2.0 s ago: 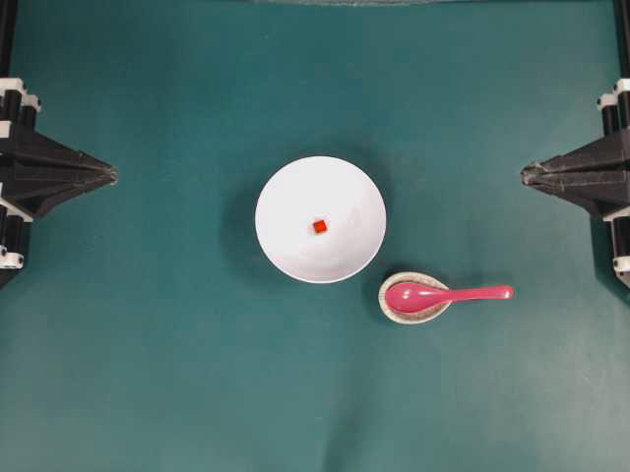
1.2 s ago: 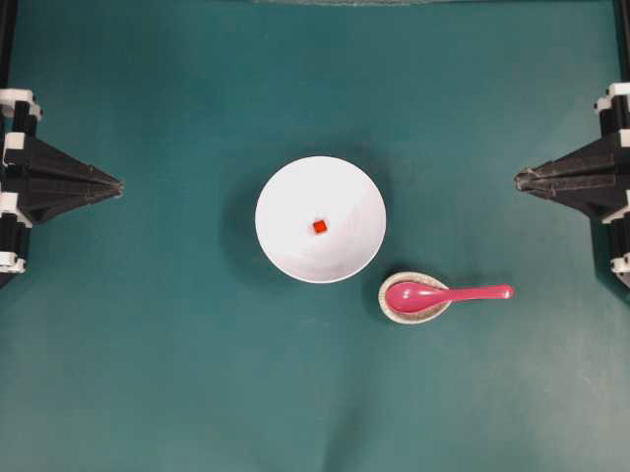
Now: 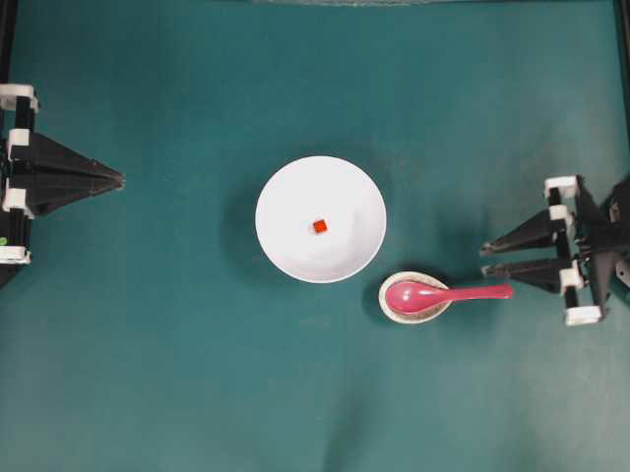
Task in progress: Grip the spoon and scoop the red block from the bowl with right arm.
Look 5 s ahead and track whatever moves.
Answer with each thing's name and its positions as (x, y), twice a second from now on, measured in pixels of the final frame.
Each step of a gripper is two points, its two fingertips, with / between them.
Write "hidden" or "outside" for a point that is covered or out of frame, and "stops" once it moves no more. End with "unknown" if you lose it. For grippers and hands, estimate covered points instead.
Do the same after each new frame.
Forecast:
pink spoon: (443, 296) (443, 296) (443, 296) (443, 296) (443, 296) (443, 296) (443, 295) (441, 304) (424, 246) (401, 213) (369, 223)
robot's right gripper: (492, 280)/(487, 235) (471, 303)/(468, 257) (474, 313)/(470, 265) (473, 313)/(468, 265) (469, 315)/(464, 267) (468, 313)/(464, 269) (467, 308)/(464, 274) (470, 315)/(464, 280) (461, 277)/(456, 238) (433, 211)/(434, 172) (397, 230)/(397, 193)

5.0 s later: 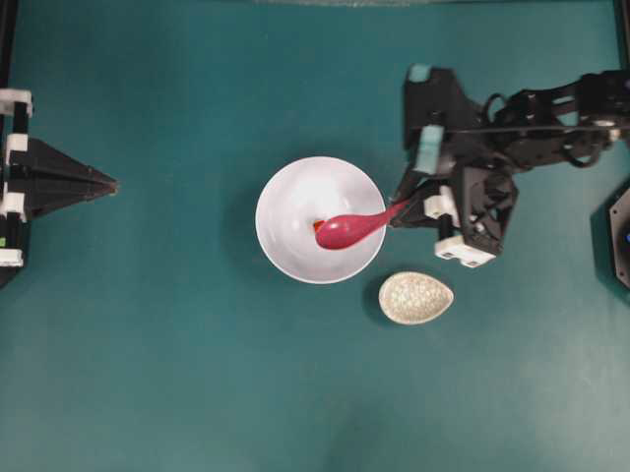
pink spoon: (368, 223) (346, 209) (355, 205) (365, 211) (362, 216) (347, 217) (314, 210) (311, 204) (333, 198) (382, 212) (423, 232)
small red block: (320, 226) hidden (320, 226) (320, 226) (319, 226) (309, 228) (285, 235) hidden (309, 231) stops
robot's right gripper: (396, 230)/(396, 193) (369, 216)/(369, 179) (378, 212)/(382, 176) (379, 218)/(385, 184) (378, 223)/(384, 191) (359, 223)/(365, 191) (323, 214)/(330, 183) (320, 209)/(326, 189) (346, 194)/(351, 172) (400, 201)/(407, 178) (450, 236)/(458, 214)

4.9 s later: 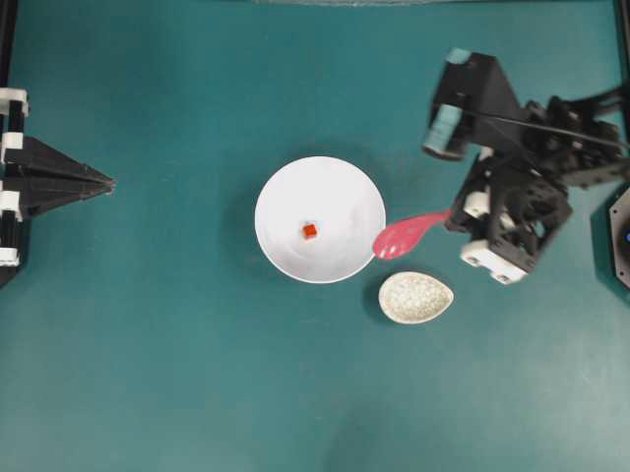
pink spoon: (421, 228) (433, 253) (443, 277) (443, 283) (439, 298) (443, 296) stops
robot's right gripper: (446, 229)/(454, 207) (467, 260)/(474, 238) (469, 284)/(476, 265) (465, 289)/(472, 271) (461, 303)/(478, 258) (463, 300)/(470, 245) (476, 329)/(468, 274) (482, 317)/(471, 264) (475, 281)/(471, 231) (468, 295)/(465, 242) (468, 313)/(463, 259)

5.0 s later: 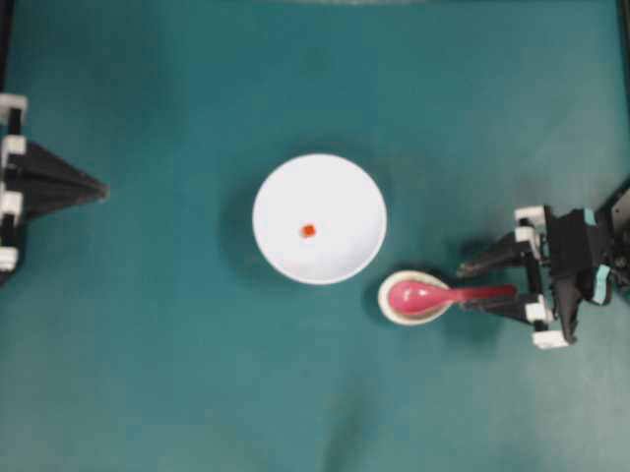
pink spoon: (445, 295) (445, 295) (445, 295) (445, 295) (445, 295) (445, 296) (443, 284) (432, 241) (415, 213) (384, 211) (362, 214)
robot's right gripper: (468, 313)/(463, 259) (469, 318)/(463, 265) (473, 316)/(469, 263) (472, 317)/(467, 265) (471, 309)/(467, 272) (471, 308)/(467, 274) (474, 308)/(470, 272) (469, 263)/(467, 226) (448, 217)/(449, 179) (408, 216)/(411, 180) (378, 220)/(381, 185)

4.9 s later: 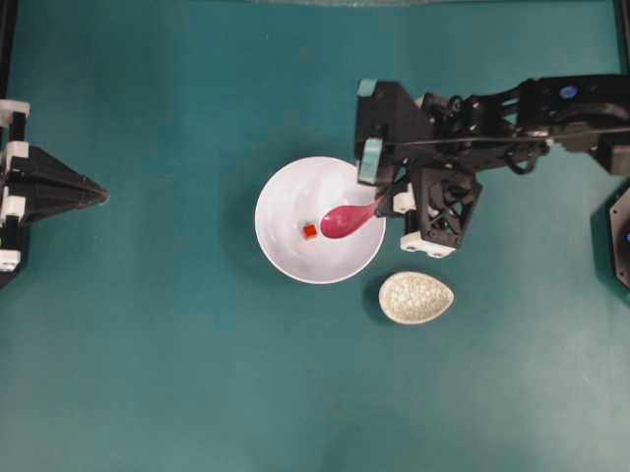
pink spoon: (362, 213) (363, 217) (354, 219) (339, 218) (320, 212) (310, 208) (304, 203) (306, 204) (316, 202) (328, 196) (357, 203)
small red block: (309, 231) (309, 231) (309, 231) (296, 226) (277, 219) (267, 213) (265, 210) (269, 211) (277, 209) (286, 201) (316, 205)
robot's right gripper: (379, 219)/(382, 183) (377, 223)/(380, 189) (366, 224)/(370, 190) (355, 224)/(359, 191) (327, 216)/(332, 182) (320, 212)/(325, 178) (315, 209)/(320, 174) (316, 209)/(322, 174) (327, 210)/(332, 176) (340, 205)/(345, 170) (372, 215)/(377, 180)

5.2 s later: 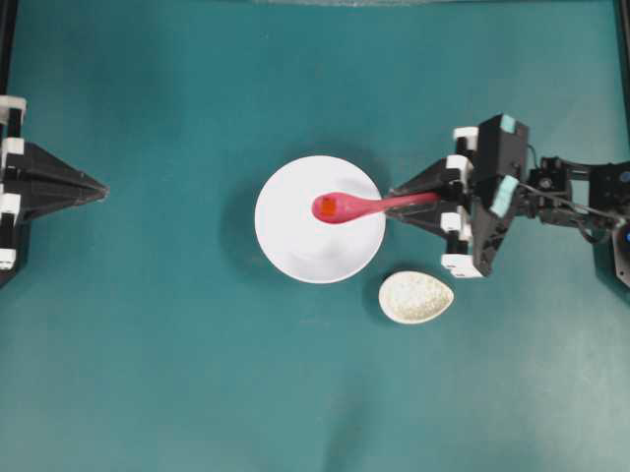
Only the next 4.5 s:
pink spoon: (368, 206) (373, 197) (351, 189) (343, 180) (351, 177) stops
small red block: (329, 206) (332, 196) (307, 188) (296, 180) (301, 177) stops
robot's right gripper: (389, 220)/(394, 185) (396, 212)/(402, 178) (374, 204)/(381, 169) (367, 195)/(374, 159) (378, 193)/(383, 156) stops

